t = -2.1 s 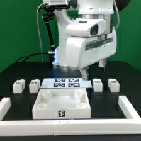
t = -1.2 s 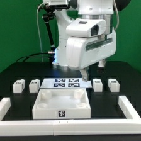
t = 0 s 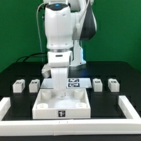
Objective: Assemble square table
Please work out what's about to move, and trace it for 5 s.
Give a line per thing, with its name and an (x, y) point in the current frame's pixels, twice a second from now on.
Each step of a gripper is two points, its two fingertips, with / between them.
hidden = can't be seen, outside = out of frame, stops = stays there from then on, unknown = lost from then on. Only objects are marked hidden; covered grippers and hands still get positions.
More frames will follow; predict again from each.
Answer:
white square tabletop: (62, 103) (62, 103) (71, 105) (80, 106) (88, 108) (98, 109) stops
gripper: (62, 97)/(63, 89) (62, 95)/(63, 92) (62, 94)/(62, 93) (63, 94)/(63, 93) (86, 100)/(86, 100) (93, 101)/(93, 100) (94, 103)/(92, 98) (94, 105)/(91, 97) (95, 99)/(94, 92) (103, 88)/(110, 83) (101, 87)/(115, 82)

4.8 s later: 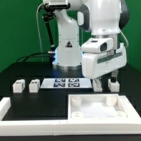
white table leg: (114, 85) (114, 85) (114, 85) (114, 85) (114, 85) (114, 85) (114, 85) (115, 85) (115, 80) (115, 72) (117, 68)
gripper: (102, 88)/(113, 82) (107, 84)/(123, 81) (108, 84)/(126, 82) (107, 85)/(125, 83) (107, 83)/(124, 82) (108, 85)/(126, 84) (112, 85)/(126, 85) (115, 85)/(123, 85) (115, 85)/(123, 85) (112, 63)/(120, 63) (116, 64)/(125, 64)

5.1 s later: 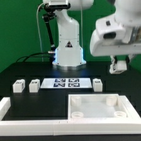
white table leg: (118, 67) (122, 65) (115, 64) (117, 68) (115, 75) (118, 89) (123, 97) (122, 98) (122, 100) (123, 102) (123, 102)
gripper: (117, 60)/(126, 60) (119, 56)/(129, 55) (110, 53)/(121, 51) (110, 56)/(122, 54) (106, 64)/(118, 62) (111, 81)/(122, 79) (117, 83)/(128, 81) (116, 84)/(127, 83) (115, 86)/(126, 84) (109, 87)/(131, 83) (108, 87)/(132, 83)

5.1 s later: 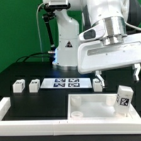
gripper: (108, 87)/(132, 83) (114, 87)/(139, 83) (112, 92)/(137, 87) (111, 92)/(135, 87) (111, 100)/(136, 95) (116, 99)/(128, 97) (116, 98)/(128, 99) (117, 98)/(124, 100) (116, 96)/(128, 99) (112, 96)/(137, 95) (111, 99)/(136, 94)

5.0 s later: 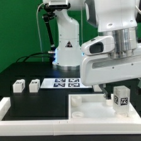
gripper: (111, 99)/(136, 94) (116, 98)/(129, 96) (115, 97)/(125, 98) (112, 97)/(120, 100) (111, 96)/(135, 97) (109, 98)/(134, 94) (116, 96)/(129, 95) (115, 96)/(126, 97) (117, 95)/(122, 98) (115, 93)/(125, 99) (110, 94)/(132, 99)

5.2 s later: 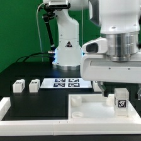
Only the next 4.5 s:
gripper: (108, 96)/(134, 98) (115, 98)/(132, 98) (117, 98)/(128, 99) (122, 98)/(126, 102) (119, 97)/(129, 103) (111, 99)/(134, 103) (109, 100)/(134, 101) (116, 100)/(127, 102) (115, 100)/(122, 103) (119, 99)/(121, 103)

